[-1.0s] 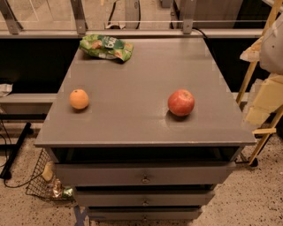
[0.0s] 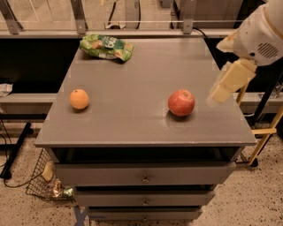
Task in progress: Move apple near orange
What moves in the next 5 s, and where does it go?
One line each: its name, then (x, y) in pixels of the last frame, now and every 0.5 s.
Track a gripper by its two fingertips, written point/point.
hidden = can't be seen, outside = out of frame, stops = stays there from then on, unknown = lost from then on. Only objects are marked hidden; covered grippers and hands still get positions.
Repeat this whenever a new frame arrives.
red apple: (181, 103) (181, 103) (181, 103) (181, 103) (181, 103) (180, 101) (180, 92) (179, 92) (172, 93) (145, 91) (120, 90)
robot gripper: (211, 103)/(212, 90) (188, 97)/(191, 85) (178, 104)/(181, 90) (180, 112)/(182, 95) (177, 115)/(178, 97) (174, 110)/(175, 96) (174, 102)/(174, 88) (174, 102)/(174, 88) (167, 103)/(167, 89) (141, 102)/(140, 87) (118, 102)/(115, 86)

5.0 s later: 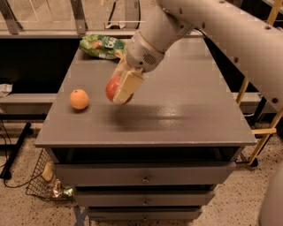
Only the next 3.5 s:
red apple: (120, 90) (109, 98) (102, 103) stops
robot gripper: (118, 102)/(115, 86) (107, 108)/(103, 93) (101, 113)/(96, 98) (99, 112)/(95, 97) (99, 113)/(95, 98) (99, 114)/(95, 97) (102, 116)/(96, 95) (104, 118)/(97, 93)

